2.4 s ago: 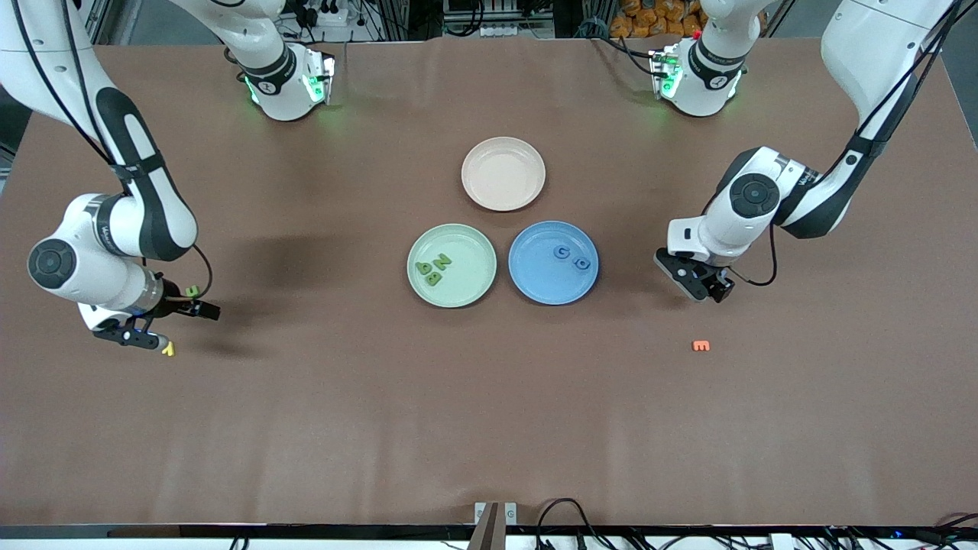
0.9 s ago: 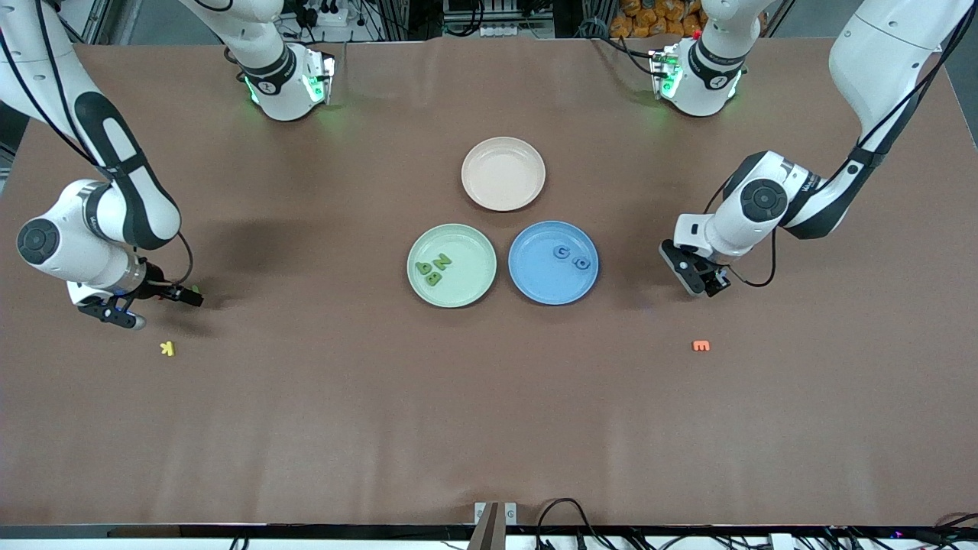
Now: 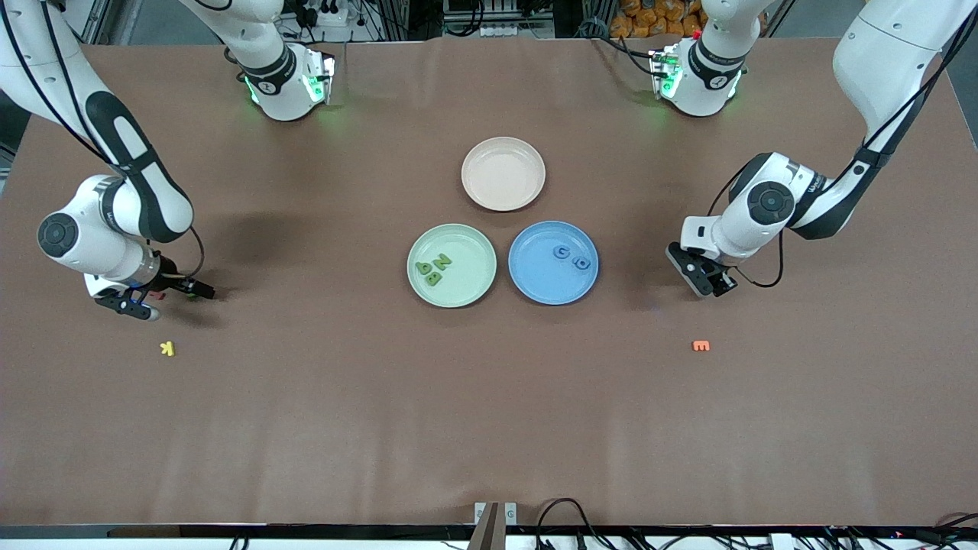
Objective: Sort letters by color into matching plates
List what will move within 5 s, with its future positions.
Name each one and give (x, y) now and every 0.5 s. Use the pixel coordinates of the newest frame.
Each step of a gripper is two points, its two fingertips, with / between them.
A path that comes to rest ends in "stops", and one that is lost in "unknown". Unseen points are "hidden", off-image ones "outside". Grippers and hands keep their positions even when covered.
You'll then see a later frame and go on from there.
small green letter: (193, 290) (193, 290) (193, 290) hidden hidden hidden hidden hidden hidden hidden (423, 257)
robot's left gripper: (685, 264)/(705, 289) (687, 265)/(706, 289) (688, 267)/(704, 287) (692, 274)/(700, 283) (694, 276)/(702, 285) (680, 274)/(688, 283) (651, 262)/(660, 271) (606, 240)/(615, 248) (565, 221)/(575, 227) (554, 231)/(564, 238) (549, 233)/(567, 245)
robot's right gripper: (177, 283)/(210, 294) (180, 283)/(209, 293) (186, 287)/(201, 292) (188, 288)/(200, 292) (196, 292)/(208, 296) (234, 297)/(245, 302) (301, 289)/(313, 294) (366, 263)/(379, 268) (406, 244)/(418, 249) (424, 237)/(437, 243) (417, 243)/(443, 257)

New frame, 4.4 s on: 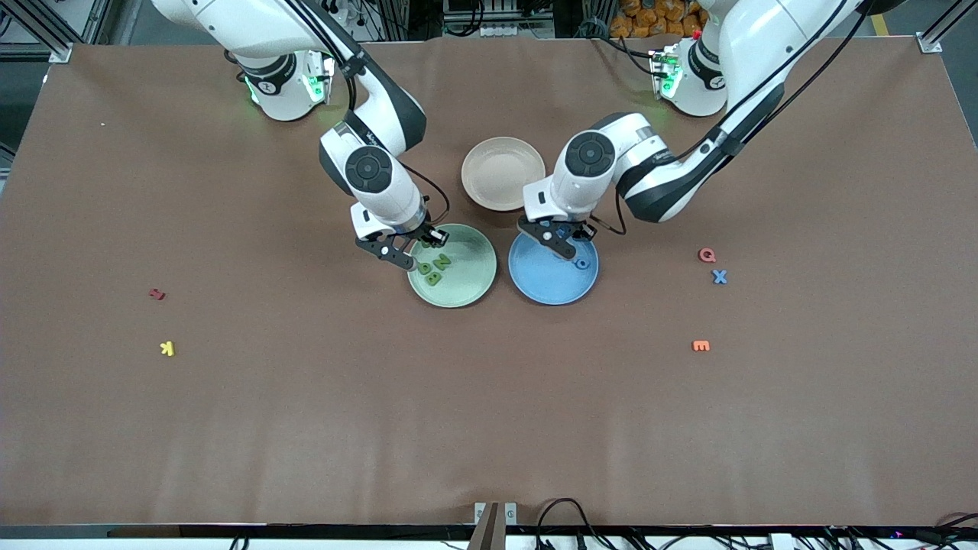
robot's left gripper: (554, 228)/(564, 234) (550, 233)/(563, 242) (552, 234)/(587, 254) (589, 253)/(626, 270) (595, 255)/(633, 271) (604, 259)/(642, 274) (629, 269)/(668, 282) (652, 285)/(693, 295) (673, 292)/(714, 299) (697, 293)/(737, 297) (700, 289)/(739, 291)
robot's right gripper: (422, 237)/(434, 243) (420, 243)/(442, 254) (401, 248)/(435, 266) (345, 280)/(381, 295) (270, 304)/(307, 316) (218, 311)/(256, 319) (198, 316)/(238, 320) (175, 321)/(217, 324) (148, 291)/(193, 295) (100, 247)/(150, 250) (53, 228)/(111, 231)

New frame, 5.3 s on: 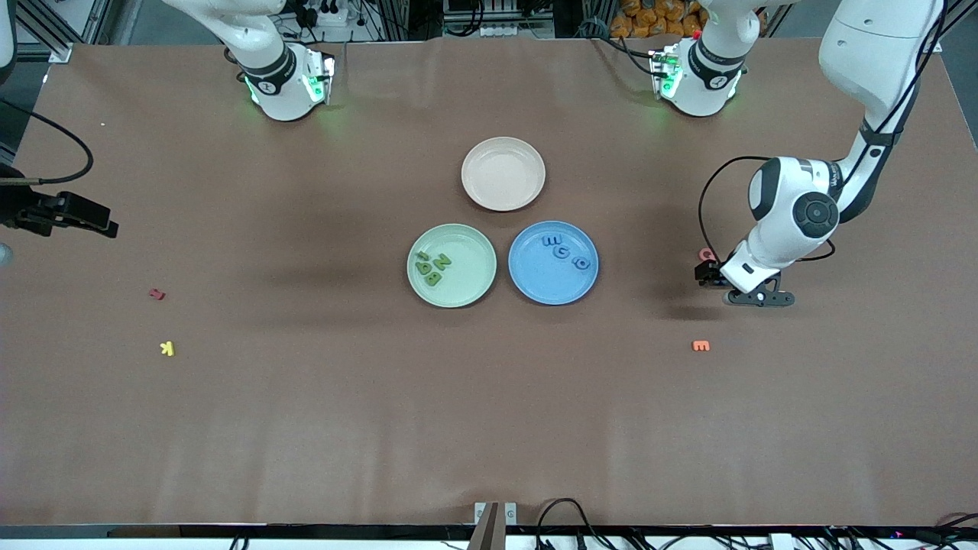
robot's left gripper: (702, 283)/(741, 285) (705, 280)/(744, 281) (703, 279)/(741, 280) (702, 278)/(739, 279) (705, 279)/(735, 280) (713, 281)/(725, 282) (713, 281)/(725, 282) (713, 283)/(725, 285) (700, 280)/(712, 283) (658, 267)/(670, 270) (627, 256)/(639, 258)
robot's right gripper: (54, 230)/(114, 231) (40, 229)/(104, 229) (36, 222)/(99, 224) (32, 225)/(95, 226) stops

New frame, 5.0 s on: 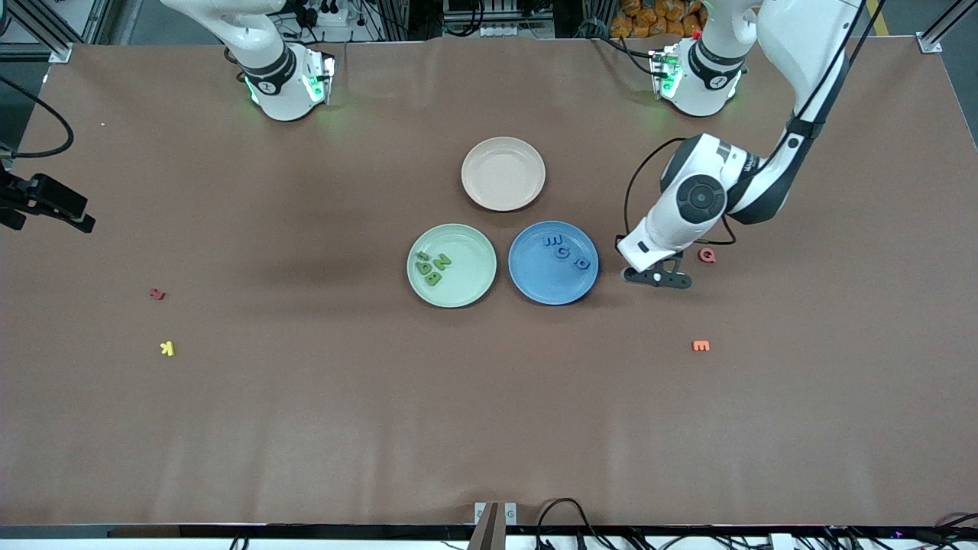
robot's left gripper: (630, 257)/(642, 259) (596, 247)/(608, 248) (568, 244)/(580, 244) (558, 250)/(571, 251) (538, 252)/(576, 255) (549, 261)/(590, 269) (608, 279)/(652, 292) (663, 279)/(713, 296) (730, 268)/(786, 284) (773, 255)/(836, 269) (788, 233)/(854, 247)

